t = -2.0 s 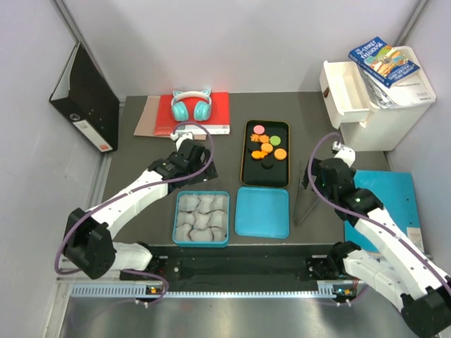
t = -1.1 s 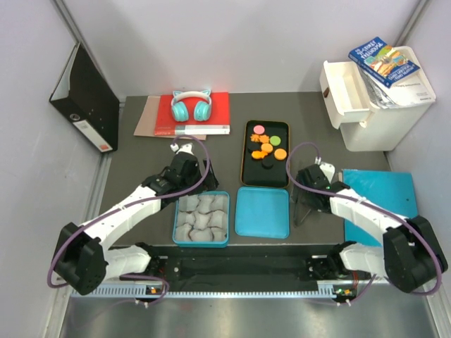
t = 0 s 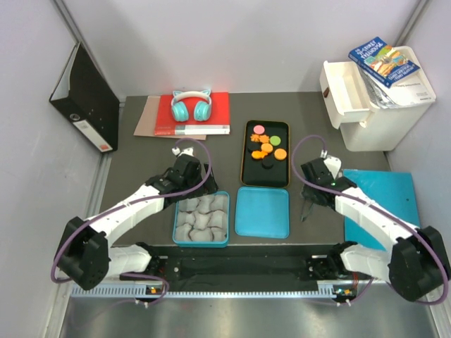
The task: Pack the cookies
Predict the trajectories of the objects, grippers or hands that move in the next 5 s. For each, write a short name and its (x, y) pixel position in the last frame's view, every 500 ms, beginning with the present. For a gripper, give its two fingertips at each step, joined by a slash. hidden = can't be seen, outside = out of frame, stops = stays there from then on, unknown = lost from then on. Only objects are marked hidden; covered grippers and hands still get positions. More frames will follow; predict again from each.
metal tongs: (309, 192) (315, 181) (303, 178) (298, 173) (294, 167) (300, 174) (308, 183) stops
robot's left gripper: (195, 193)/(217, 188) (195, 196)/(217, 191) (195, 198)/(217, 192) (195, 198)/(217, 192) (192, 200)/(214, 194) (192, 201)/(213, 195) (192, 202)/(214, 195) (191, 204)/(212, 198) (192, 206)/(213, 199) stops
robot's right gripper: (306, 195)/(316, 198) (310, 183)/(318, 185) (301, 184)/(301, 184) (298, 176)/(299, 176) (290, 169)/(298, 169) (298, 169)/(311, 170) (312, 180)/(325, 184) (304, 187)/(319, 191) (303, 188)/(325, 193) (302, 185)/(324, 189) (306, 182)/(313, 184)

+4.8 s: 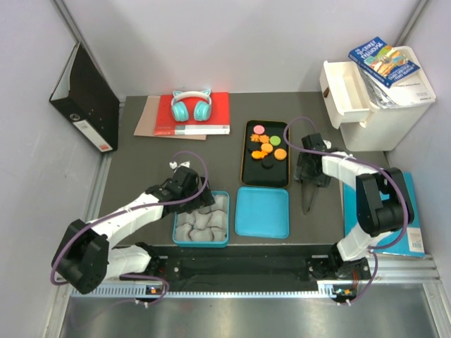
metal tongs: (310, 184) (314, 182) (314, 175) (303, 172) (291, 172) (284, 173) (280, 172) (280, 172) (278, 175) (250, 194) (233, 204)
black round cookie: (268, 163) (268, 163) (268, 163) (268, 163) (268, 163) (268, 163) (268, 163) (268, 163) (261, 160) (224, 177) (206, 191)
robot's left gripper: (192, 208)/(214, 202) (192, 208)/(213, 202) (192, 209)/(214, 203) (190, 209)/(212, 203) (188, 208)/(210, 202) (188, 208)/(210, 202) (187, 206)/(209, 200) (183, 204)/(206, 198) (167, 201)/(190, 192) (156, 205)/(177, 190) (151, 204)/(169, 188)
robot's right gripper: (301, 182)/(318, 185) (309, 186)/(318, 188) (310, 173)/(320, 175) (296, 172)/(307, 172) (282, 176)/(295, 174) (278, 179)/(291, 176) (274, 177)/(287, 174) (276, 176)/(284, 175) (275, 173)/(283, 171) (244, 195)/(251, 190) (227, 206)/(233, 201)

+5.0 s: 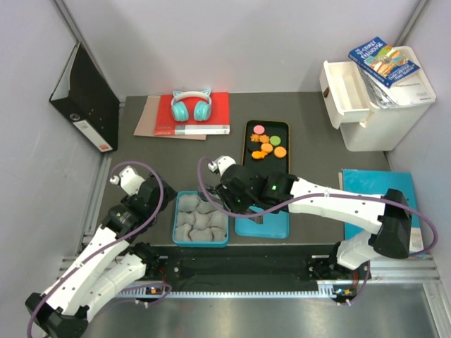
metal tongs: (231, 205) (229, 211) (227, 211) (266, 176) (281, 163) (281, 159) (280, 153) (277, 147) (275, 145) (274, 151) (273, 161)
black round cookie: (205, 192) (204, 202) (205, 206) stops
robot's left gripper: (151, 204)/(169, 188) (151, 206)/(170, 190) (151, 207)/(170, 191) (152, 207)/(172, 191) (154, 208)/(175, 193) (155, 207)/(176, 192) stops
robot's right gripper: (226, 207)/(232, 202) (223, 212)/(231, 206) (219, 211)/(229, 202) (256, 172)/(270, 167) (280, 169)/(294, 166) (280, 166)/(293, 164) (279, 163)/(292, 160) (275, 153)/(289, 151) (270, 150)/(283, 148) (268, 160)/(280, 158) (266, 163)/(277, 161)

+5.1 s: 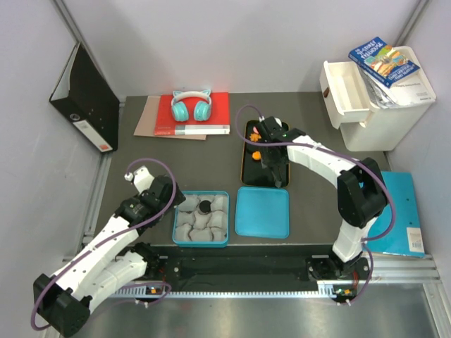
metal tongs: (272, 163) (266, 167) (257, 171) (237, 201) (226, 222) (210, 218) (210, 214) (209, 213) (221, 202) (268, 162) (269, 163)
orange round cookie: hidden hidden (238, 151) (212, 184) (200, 209) (185, 208) (188, 202) stops
robot's left gripper: (157, 209)/(178, 195) (156, 208)/(177, 194) (150, 197)/(171, 182) (138, 200)/(158, 182) (139, 201)/(159, 184) (139, 201)/(159, 184) (140, 202)/(160, 184) (140, 202)/(160, 184) (141, 202)/(161, 185) (147, 204)/(167, 188) (149, 205)/(169, 189)
robot's right gripper: (268, 165)/(277, 164) (270, 161)/(279, 159) (251, 173)/(259, 169) (229, 211)/(237, 204) (221, 226)/(228, 219) (207, 223)/(213, 215) (208, 215)/(215, 208) (204, 215)/(213, 204) (211, 203)/(222, 192) (267, 163)/(281, 159) (263, 166)/(275, 162)

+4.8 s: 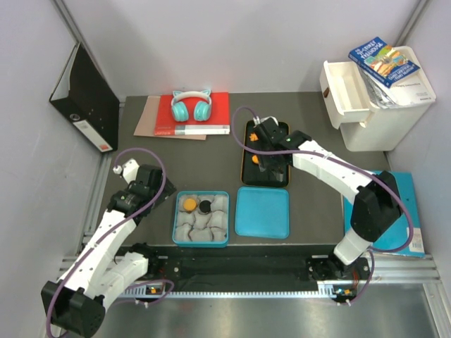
metal tongs: (270, 161) (268, 168) (268, 174) (270, 176) (270, 173) (269, 170) (271, 168) (267, 171) (253, 190) (240, 209) (228, 226)
orange fish-shaped cookie: (260, 160) (260, 160) hidden hidden hidden (260, 159) (261, 158) (255, 157) (234, 174) (217, 198) (204, 222)
robot's right gripper: (265, 166)/(277, 162) (264, 172)/(275, 169) (263, 176)/(275, 172) (267, 181)/(275, 178) (266, 181)/(278, 177) (267, 176)/(275, 173) (269, 173)/(277, 171) (265, 174)/(272, 171) (250, 189)/(256, 183) (237, 209)/(243, 203) (230, 228)/(234, 220)

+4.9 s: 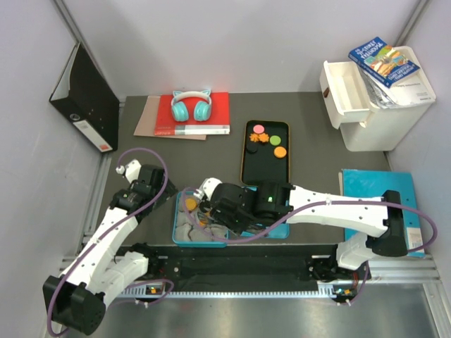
metal tongs: (228, 226) (228, 230) (227, 230) (225, 228) (223, 227) (223, 224) (249, 189) (281, 153) (284, 153) (283, 165) (285, 173)
orange fish-shaped cookie: (204, 221) (203, 229) (203, 231) (202, 228) (201, 225) (205, 222) (207, 221) stops
robot's right gripper: (230, 226)/(234, 219) (227, 233)/(231, 226) (223, 233)/(227, 225) (221, 230)/(225, 223) (218, 228)/(222, 221) (219, 228)/(226, 217) (223, 220)/(231, 208) (273, 157)/(286, 155) (279, 159)/(291, 157) (278, 162)/(289, 161) (280, 173)/(292, 172)

